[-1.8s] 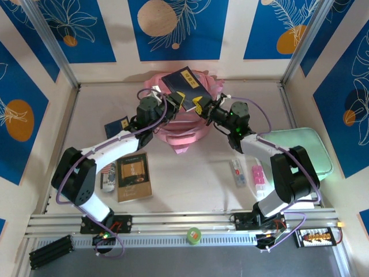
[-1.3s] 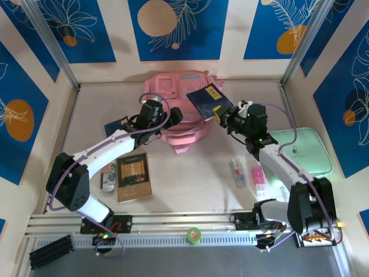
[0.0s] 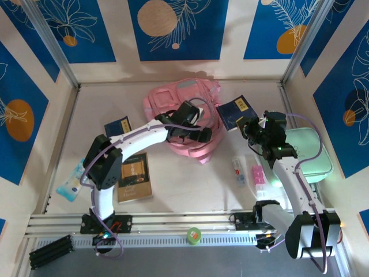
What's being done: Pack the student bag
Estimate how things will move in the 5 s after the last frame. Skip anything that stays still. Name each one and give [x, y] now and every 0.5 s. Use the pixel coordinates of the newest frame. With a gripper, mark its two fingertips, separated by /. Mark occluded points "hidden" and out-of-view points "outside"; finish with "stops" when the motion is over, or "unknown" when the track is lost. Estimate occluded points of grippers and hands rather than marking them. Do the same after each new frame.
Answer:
pink backpack: [183, 117] [183, 117] [183, 117] [184, 117] [184, 117] [185, 117] [186, 116] [187, 116] [186, 115] [183, 112] [179, 109]
navy book with yellow label: [237, 113] [240, 115] [240, 115] [241, 117] [241, 118] [226, 120] [210, 122] hidden hidden hidden hidden
robot's left gripper: [189, 131]/[207, 136] [189, 126]/[197, 135] [190, 128]/[194, 133] [189, 121]/[189, 121] [185, 105]/[185, 105] [187, 102]/[188, 102] [187, 97]/[188, 97] [186, 94]/[187, 94] [185, 95]/[186, 95] [187, 106]/[188, 106] [157, 126]/[176, 128]
robot's right gripper: [238, 121]/[239, 123] [242, 123]/[242, 124] [242, 124]/[242, 125] [246, 128]/[247, 129] [242, 129]/[242, 130] [228, 125]/[229, 126] [205, 121]/[206, 122] [191, 113]/[192, 114] [195, 112]/[198, 120] [223, 127]/[228, 136] [214, 125]/[227, 135]

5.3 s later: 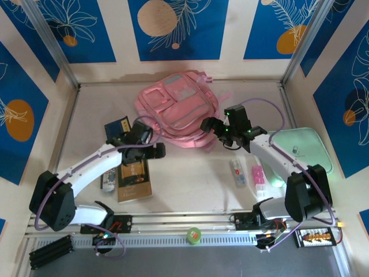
brown and black book: [134, 178] [136, 177] [152, 172] [158, 170] [158, 170] [158, 170] [161, 169] [164, 167] stops
robot's left gripper: [141, 153]/[161, 151] [142, 173]/[160, 166] [164, 166]/[180, 158] [139, 163]/[155, 154] [139, 171]/[153, 166] [142, 173]/[154, 169] [144, 173]/[156, 168] [148, 168]/[158, 164] [147, 172]/[159, 166] [145, 172]/[158, 165] [152, 169]/[160, 164]
robot's right gripper: [204, 127]/[219, 136] [198, 126]/[213, 134] [197, 128]/[211, 136] [175, 156]/[188, 155] [172, 166]/[181, 164] [174, 167]/[180, 165] [175, 166]/[180, 165] [178, 164]/[182, 163] stops

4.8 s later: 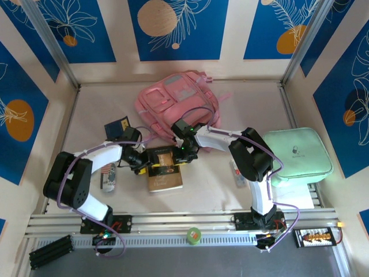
brown and black book: [164, 168] [167, 165] [167, 160] [164, 137] [172, 118] [180, 98] [179, 97] [179, 96] [183, 98] [206, 102] [236, 106]
robot's left gripper: [149, 171]/[159, 165] [155, 164]/[161, 161] [157, 162]/[159, 161] [153, 135]/[155, 134] [165, 108]/[166, 107] [174, 102]/[175, 100] [175, 98]/[176, 96] [173, 100]/[173, 98] [171, 101]/[171, 99] [172, 108]/[188, 102] [190, 115]/[205, 125]
robot's right gripper: [179, 165]/[182, 164] [179, 164]/[183, 164] [183, 162]/[190, 161] [195, 132]/[208, 135] [200, 109]/[206, 121] [199, 109]/[201, 125] [193, 102]/[191, 118] [190, 100]/[189, 108] [192, 101]/[192, 104] [218, 102]/[219, 104] [246, 111]/[247, 113]

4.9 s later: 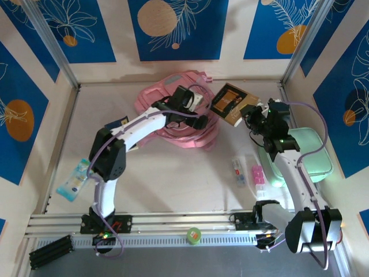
pink backpack: [178, 109] [178, 109] [178, 109] [181, 111] [184, 113] [185, 114] [185, 114] stops
brown and black book: [235, 104] [241, 113] [243, 115] [231, 118] [214, 120] [202, 108] [194, 111] hidden hidden hidden hidden
robot's left gripper: [188, 114]/[204, 122] [192, 116]/[200, 123] [193, 120]/[193, 120] [186, 105]/[187, 106] [186, 98]/[186, 98] [186, 97]/[187, 97] [187, 96]/[187, 96] [185, 95]/[185, 95] [184, 94]/[184, 94] [184, 95]/[184, 95] [180, 104]/[188, 103]
robot's right gripper: [242, 109]/[243, 111] [251, 117]/[252, 119] [252, 119]/[253, 122] [257, 121]/[258, 123] [227, 122]/[228, 124] [214, 105]/[215, 107] [208, 116]/[209, 118] [197, 110]/[198, 112] [190, 105]/[191, 109] [202, 107]/[205, 118] [231, 113]/[237, 126]

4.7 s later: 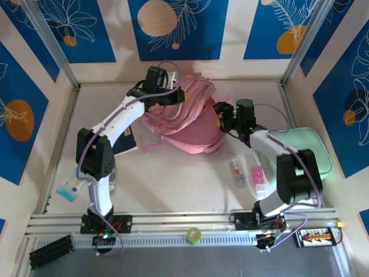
navy book with yellow label: [121, 136] [121, 136] [121, 136] [125, 141] [135, 152] [142, 162] [142, 162] [142, 162] [142, 162] [144, 161] [148, 158]
robot's left gripper: [184, 97]/[184, 97] [172, 111]/[185, 109] [126, 133]/[141, 124] [128, 140]/[144, 132] [142, 160]/[159, 153] [135, 154]/[153, 146] [123, 155]/[138, 148] [124, 162]/[136, 156] [128, 165]/[137, 160] [130, 164]/[138, 160] [135, 159]/[141, 155]
robot's right gripper: [213, 108]/[217, 119] [237, 115]/[247, 130] [216, 116]/[230, 127] [199, 115]/[213, 124] [194, 112]/[208, 121] [185, 127]/[198, 131] [152, 152]/[160, 150] [155, 156]/[160, 155] [157, 156]/[160, 155] [157, 155]/[160, 155] [159, 154]/[161, 153]

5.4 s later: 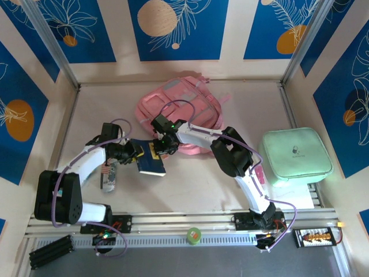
navy book with yellow label: [148, 158] [141, 148] [149, 116] [163, 107] [167, 104] [167, 104] [180, 102] [223, 103] [235, 107] [240, 111] [243, 113]
robot's left gripper: [140, 156]/[143, 153] [133, 146]/[134, 145] [141, 117]/[142, 115] [164, 108]/[165, 107] [161, 108]/[162, 106] [160, 108]/[161, 106] [156, 115]/[168, 105] [177, 118]/[195, 119] [195, 122]/[206, 129] [195, 124]/[198, 127] [189, 110]/[189, 110]
robot's right gripper: [159, 153]/[161, 153] [160, 146]/[169, 145] [186, 118]/[196, 124] [184, 113]/[187, 127] [177, 111]/[177, 124] [178, 110]/[177, 114] [190, 108]/[190, 110] [230, 111]/[231, 112] [241, 119]/[242, 120] [241, 121]/[242, 122] [249, 123]/[250, 124]

